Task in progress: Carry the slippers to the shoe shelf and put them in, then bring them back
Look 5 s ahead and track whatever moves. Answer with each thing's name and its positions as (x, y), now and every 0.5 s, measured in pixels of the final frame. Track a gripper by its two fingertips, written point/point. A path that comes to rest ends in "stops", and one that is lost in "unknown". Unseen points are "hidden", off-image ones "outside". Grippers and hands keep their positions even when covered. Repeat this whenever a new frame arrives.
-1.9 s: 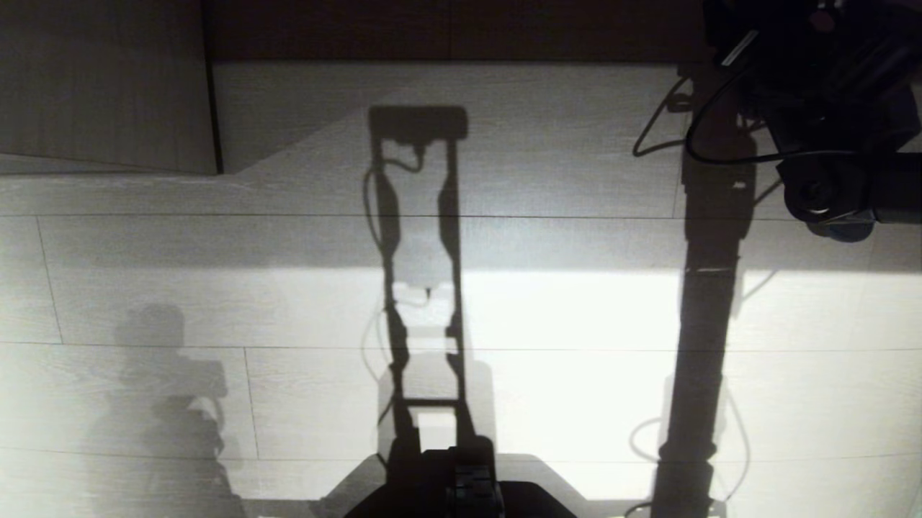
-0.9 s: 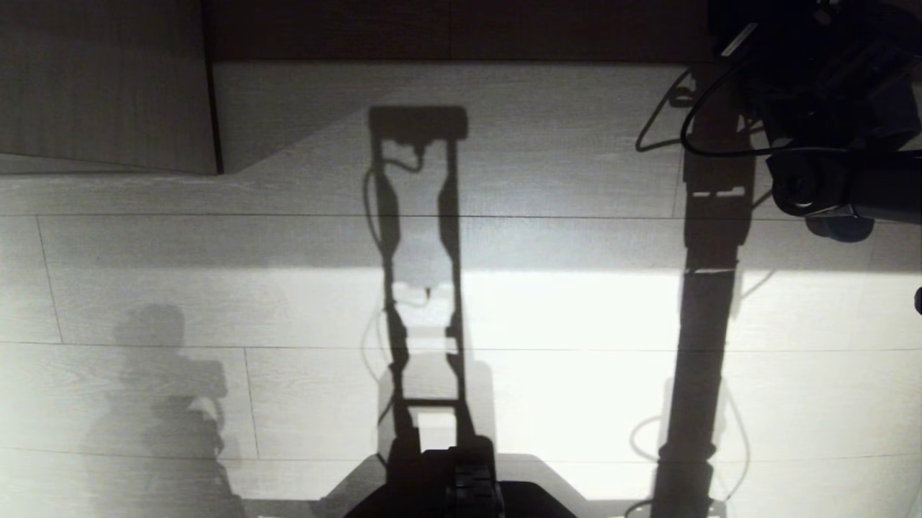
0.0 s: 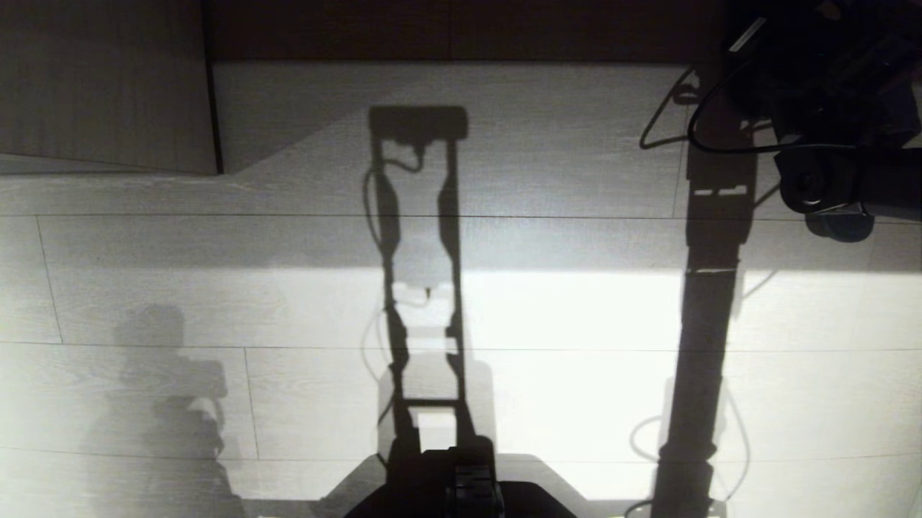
blue-grey slipper: (791, 82) (794, 83) (803, 85) (808, 88) (810, 89) (810, 89) (810, 89) (823, 94) (846, 103) (842, 113) (826, 124)
blue-grey slipper: (857, 132) (857, 132) (857, 132) (858, 132) (861, 133) (863, 134) (863, 134) (870, 136) (876, 139) stops
robot's right gripper: outside outside outside (807, 9)/(809, 10) (797, 32)/(799, 32) (803, 46)/(805, 47) (787, 72)/(789, 72) (807, 80)/(809, 80) (853, 63)/(856, 64) (859, 89)/(862, 90) (841, 121)/(844, 121)

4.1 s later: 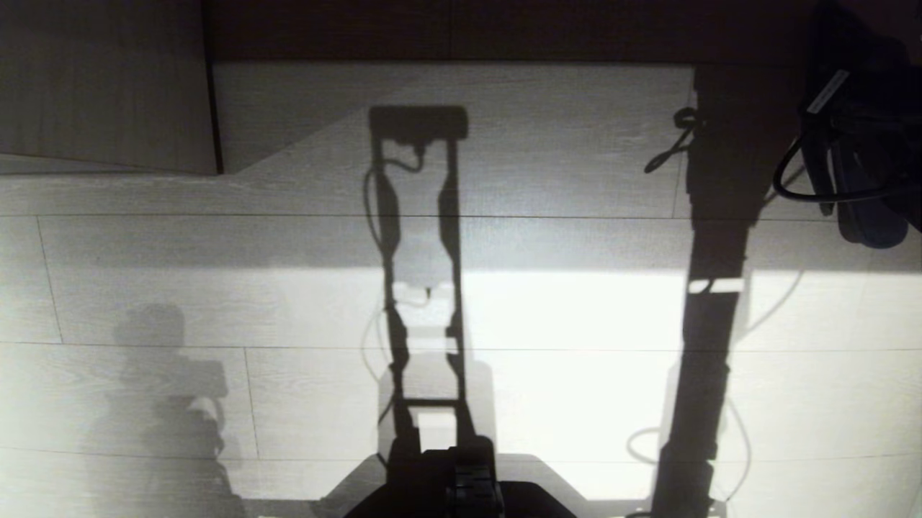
blue-grey slipper: (853, 105) (837, 116) (822, 128) (813, 144) (811, 153) stops
robot's right gripper: (859, 70)/(861, 70) (850, 101)/(852, 101) (842, 127)/(844, 127) (839, 151)/(842, 151) (827, 163)/(840, 165) (807, 165)/(868, 174) (819, 161)/(904, 174) (880, 165)/outside outside outside outside

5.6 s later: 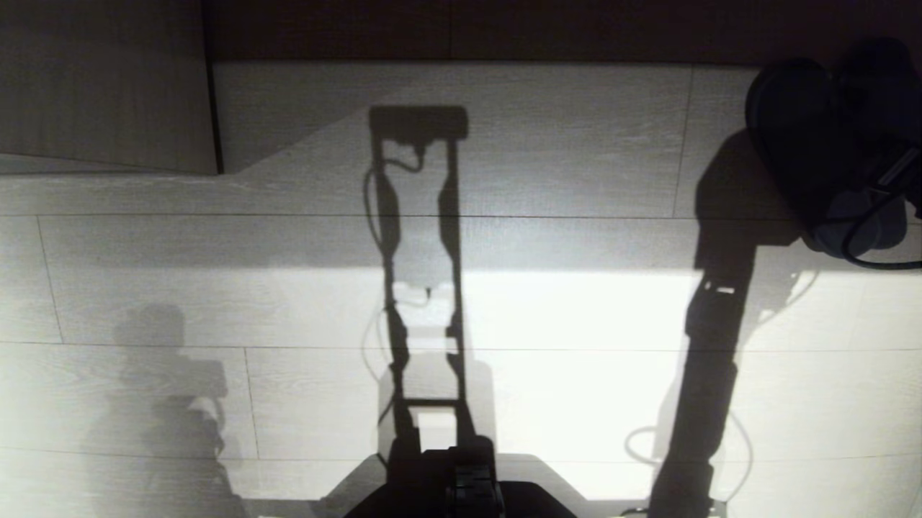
blue-grey slipper: (811, 155) (811, 155) (811, 155) (811, 155) (811, 155) (809, 155) (798, 150) (798, 154) (802, 148) (808, 140) (813, 131)
robot's right gripper: (899, 138)/(913, 142) (880, 144)/outside (862, 155)/outside (864, 182)/outside (860, 196)/outside (825, 175)/(906, 181) (797, 154)/(873, 158) (798, 162)/(874, 166) (818, 183)/(896, 188) (822, 152)/(900, 158) (817, 135)/(894, 139)

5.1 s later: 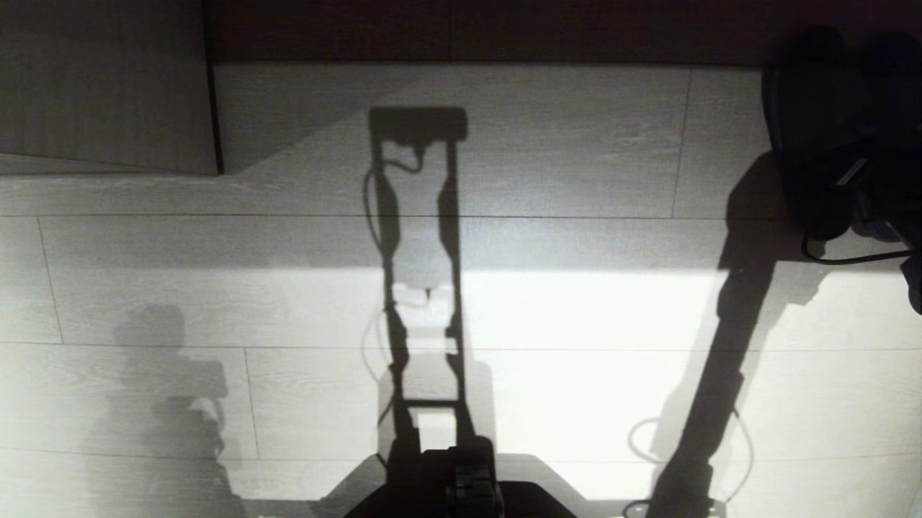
blue-grey slipper: (814, 129) (816, 114) (817, 106) (820, 106) (825, 107) (830, 109) (846, 98) (874, 84) (895, 101) (911, 206) (904, 362)
blue-grey slipper: (889, 135) (893, 130) (893, 126) (895, 125) (896, 124) (897, 124) (910, 115) (920, 104) hidden hidden hidden
robot's right gripper: (817, 133)/(894, 136) (809, 120)/(885, 121) (810, 115)/(877, 115) (828, 117)/(859, 117) (831, 121)/(854, 121) (850, 115)/(853, 115) (872, 97)/(875, 97) (904, 80)/(907, 80) (920, 98)/outside outside outside

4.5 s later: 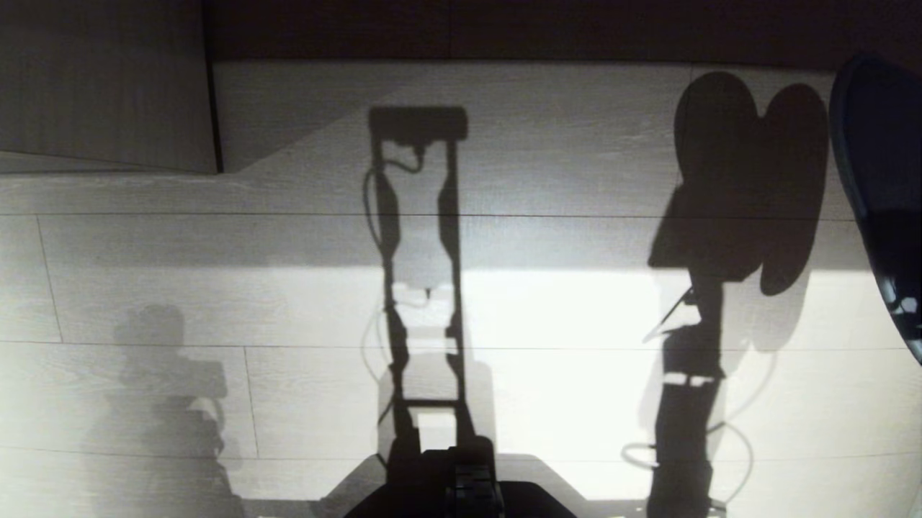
blue-grey slipper: (912, 213) (904, 372) (890, 496) (872, 515) (886, 515) stops

